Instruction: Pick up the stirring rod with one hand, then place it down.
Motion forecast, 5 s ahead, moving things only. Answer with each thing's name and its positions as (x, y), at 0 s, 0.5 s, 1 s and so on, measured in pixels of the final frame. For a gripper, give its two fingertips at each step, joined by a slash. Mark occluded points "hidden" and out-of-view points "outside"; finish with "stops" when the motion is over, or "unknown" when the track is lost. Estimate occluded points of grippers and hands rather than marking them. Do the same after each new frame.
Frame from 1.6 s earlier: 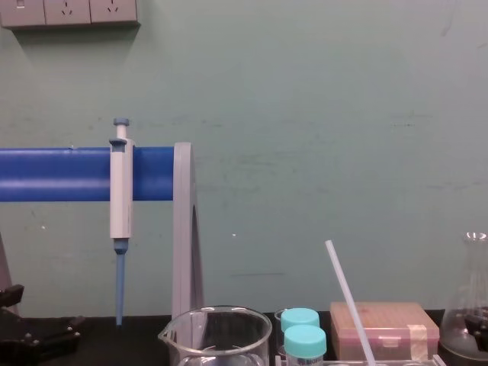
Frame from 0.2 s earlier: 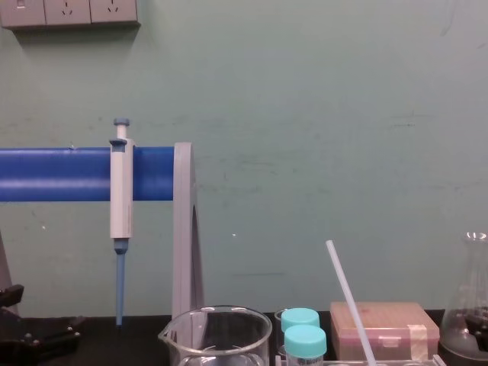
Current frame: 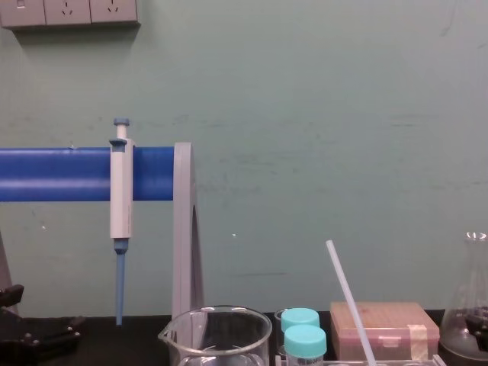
white translucent stirring rod: (364, 340) (364, 340) (364, 340) (364, 340) (364, 340) (364, 340) (364, 340) (364, 340) (364, 340) (363, 328) (358, 301)
right black gripper: (467, 323)/(486, 313) (439, 293)/(473, 285) (412, 264)/(459, 257) (377, 253)/(432, 246) (332, 269)/(384, 260) (313, 280)/(365, 271) (317, 282)/(361, 274) (327, 280)/(352, 275) (337, 278)/(346, 276) (339, 267)/(346, 265) (339, 239)/(346, 236)

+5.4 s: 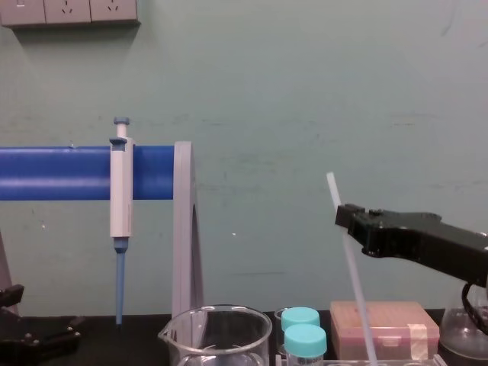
white translucent stirring rod: (354, 279) (373, 207) (405, 181) (407, 185) (406, 188) (407, 188) (408, 188) (409, 188) (411, 189) (410, 191) (397, 196)
right black gripper: (339, 216)/(346, 213) (359, 143)/(368, 140) (393, 120)/(402, 117) (394, 126)/(403, 123) (393, 129)/(402, 126) (394, 128)/(403, 125) (396, 128)/(405, 125) (397, 127)/(406, 124) (398, 128)/(407, 125) (397, 130)/(406, 127) (384, 135)/(393, 131)

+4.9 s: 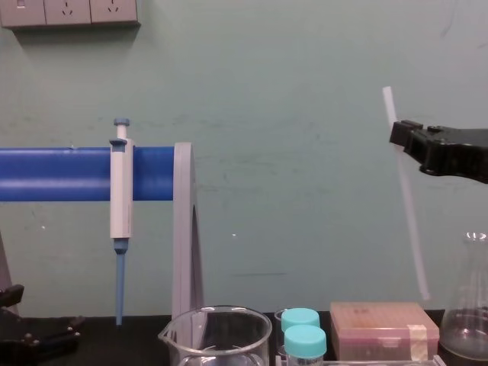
white translucent stirring rod: (406, 194) (362, 206) (353, 231) (363, 258) (364, 273) (364, 289) (365, 311) (364, 323) (361, 328) (355, 337) (354, 339)
right black gripper: (393, 133)/(402, 130) (351, 142)/(360, 139) (343, 167)/(351, 164) (352, 194)/(359, 191) (353, 211)/(360, 208) (353, 228)/(361, 225) (354, 253)/(361, 249) (353, 266)/(362, 262) (348, 269)/(364, 263) (336, 270)/(372, 259) (346, 251)/(394, 241)

